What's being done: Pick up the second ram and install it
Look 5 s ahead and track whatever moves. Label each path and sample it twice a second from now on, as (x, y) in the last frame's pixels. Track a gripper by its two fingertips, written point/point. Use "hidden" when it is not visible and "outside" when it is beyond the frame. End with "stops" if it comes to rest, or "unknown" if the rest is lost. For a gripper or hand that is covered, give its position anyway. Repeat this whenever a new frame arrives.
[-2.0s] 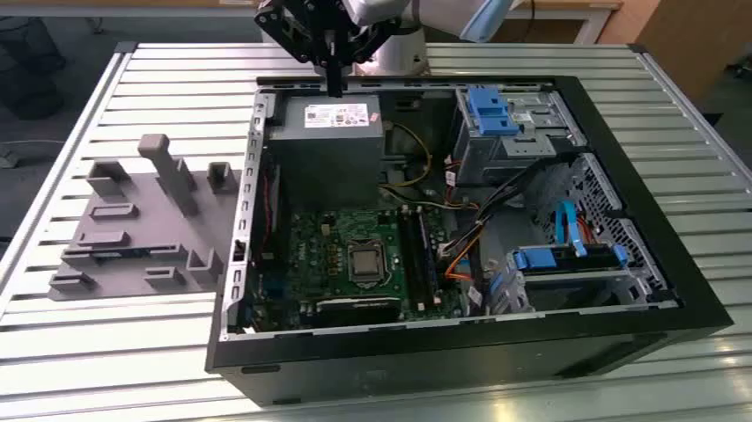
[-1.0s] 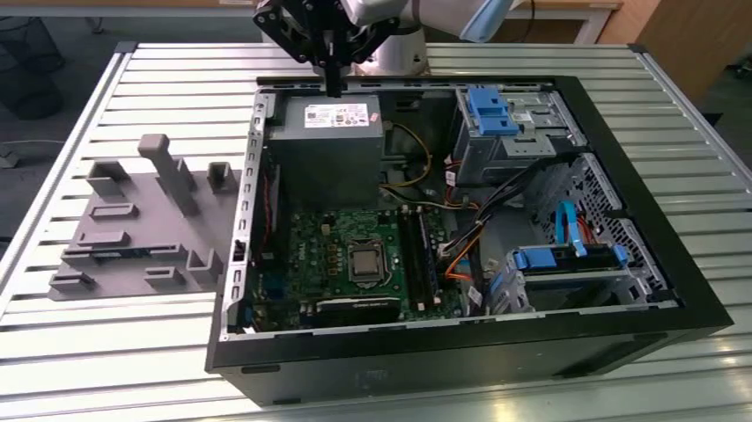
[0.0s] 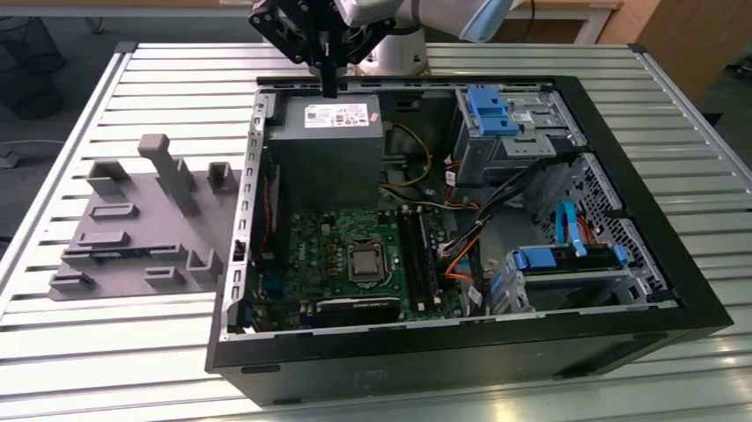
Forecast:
gripper: (329, 104)/(328, 104) (328, 104)/(327, 104) (327, 104)/(326, 104) (323, 105)/(323, 105) (320, 105)/(320, 105) (318, 105)/(318, 105) (316, 106)/(316, 106) (316, 106)/(315, 106) (315, 106)/(314, 106) (310, 106)/(309, 106) (302, 106)/(302, 106)

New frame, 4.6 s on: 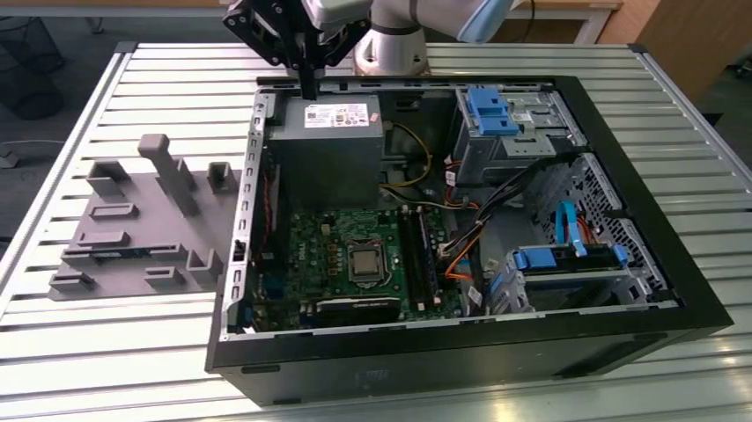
gripper: (308, 106)/(307, 106) (301, 106)/(300, 106) (294, 107)/(293, 107) (289, 107)/(289, 107) (287, 107)/(287, 107) (286, 108)/(285, 108) (285, 108)/(284, 108) (281, 108)/(281, 108) (277, 108)/(276, 108) (272, 108)/(272, 108) (263, 109)/(263, 109)

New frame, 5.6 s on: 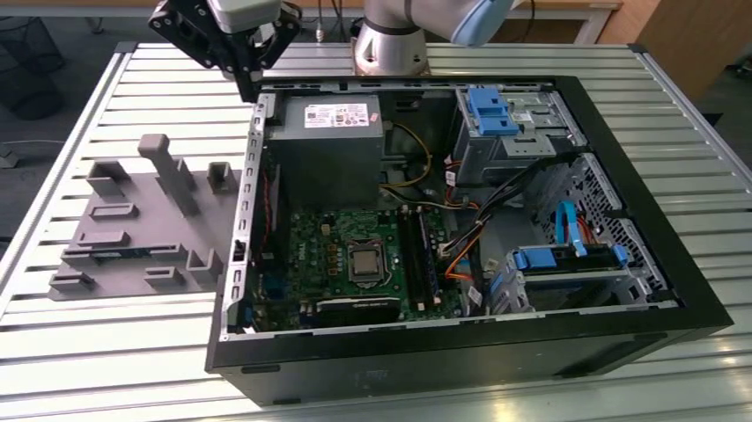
gripper: (249, 110)/(248, 110) (236, 114)/(235, 114) (222, 118)/(222, 118) (212, 123)/(212, 123) (208, 124)/(207, 124) (208, 124)/(207, 124) (205, 125)/(204, 125) (201, 126)/(200, 126) (197, 127)/(197, 127) (193, 129)/(193, 129) (190, 130)/(189, 130)

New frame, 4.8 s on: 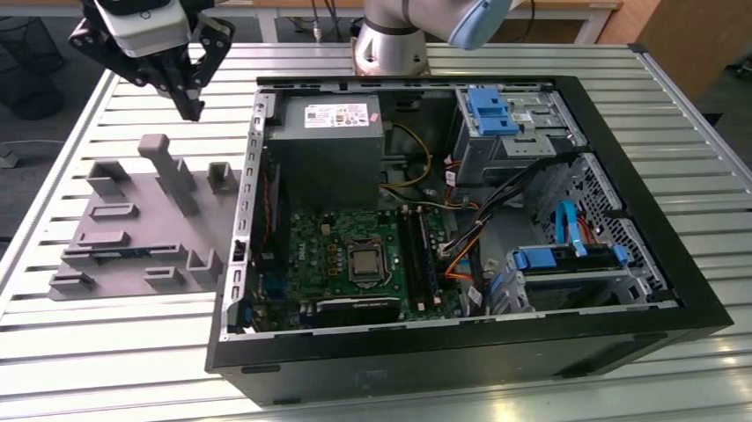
gripper: (191, 130)/(190, 130) (187, 131)/(187, 131) (182, 133)/(181, 133) (176, 134)/(175, 134) (175, 134)/(174, 134) (173, 134)/(172, 134) (170, 134)/(169, 134) (166, 134)/(165, 134) (161, 134)/(160, 134) stops

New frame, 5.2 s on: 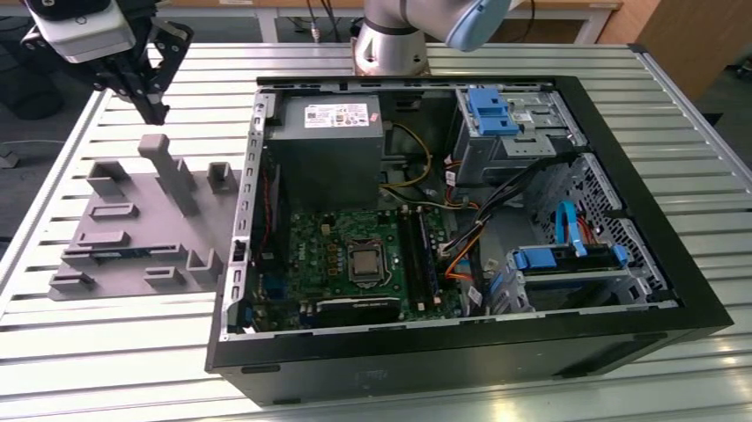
gripper: (155, 135)/(155, 135) (155, 135)/(155, 135) (143, 136)/(143, 136) (125, 140)/(124, 140) (101, 143)/(100, 143) (77, 145)/(77, 145) (54, 147)/(53, 147) (45, 148)/(44, 148) stops

